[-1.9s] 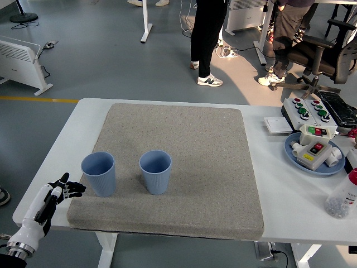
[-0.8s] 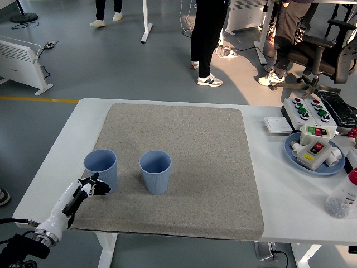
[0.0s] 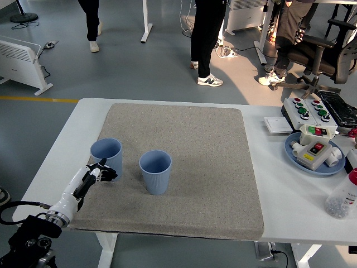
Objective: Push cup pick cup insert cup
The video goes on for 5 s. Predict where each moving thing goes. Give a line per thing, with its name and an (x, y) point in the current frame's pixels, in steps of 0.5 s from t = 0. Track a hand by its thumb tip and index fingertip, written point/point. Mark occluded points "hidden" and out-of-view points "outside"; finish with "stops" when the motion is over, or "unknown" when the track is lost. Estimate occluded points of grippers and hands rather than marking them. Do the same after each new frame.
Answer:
blue ribbed cup: (107, 159) (108, 150) (110, 147) (112, 144) (113, 140) (115, 138) stops
white and black robot hand: (105, 160)/(113, 170) (104, 150)/(112, 159) (110, 147)/(117, 157) (113, 142)/(120, 152) (117, 138)/(124, 148) (119, 135)/(125, 145) (115, 139)/(121, 149) (111, 142)/(114, 145) (147, 152)/(143, 123) (161, 173)/(169, 137) (158, 181)/(170, 149)
human hand on the left: outside outside (38, 10)/(36, 13) (18, 20)/(16, 24) outside outside outside outside outside outside outside
human hand on the right: outside outside (96, 12)/(98, 15) (111, 19)/(112, 21) outside outside outside outside (62, 27)/(66, 30) (51, 30)/(56, 33) (51, 33)/(55, 36)

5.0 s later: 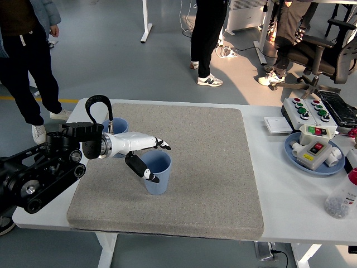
blue ribbed cup: (156, 171) (154, 170) (146, 151) (126, 111) (112, 104) (108, 111) (107, 114) (111, 126) (114, 133) stops
white and black robot hand: (158, 181)/(170, 149) (156, 180)/(167, 153) (148, 162)/(160, 134) (129, 121)/(137, 92) (117, 113)/(121, 85) (114, 119)/(117, 92) (113, 122)/(113, 96) (115, 116)/(110, 85) (108, 82)/(96, 51) (55, 51)/(60, 50) (4, 116)/(32, 114)
human hand on the left: outside outside outside outside outside (30, 52)/(26, 57) (19, 54)/(15, 57) outside outside outside outside
human hand on the right: (51, 33)/(55, 36) (51, 32)/(56, 36) (50, 33)/(54, 36) (54, 32)/(58, 35) (52, 26)/(56, 30) outside (73, 27)/(76, 30) (67, 36)/(70, 39) (57, 55)/(60, 59) (57, 74)/(60, 78) (42, 72)/(45, 73)

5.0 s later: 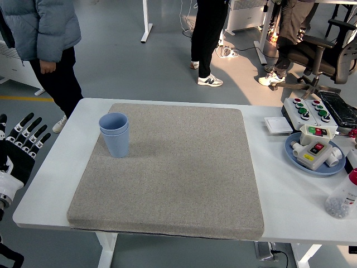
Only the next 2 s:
white and black robot hand: (4, 116)/(32, 114) (0, 133)/(14, 130) (0, 131)/(13, 128) (0, 121)/(23, 118) (1, 119)/(27, 116)
human hand on the left: outside (33, 51)/(31, 54) (88, 54)/(85, 57) (156, 64)/(154, 68) (199, 74)/(197, 78)
human hand on the right: (42, 72)/(45, 73) (103, 43)/(105, 45) (125, 35)/(127, 37) outside outside

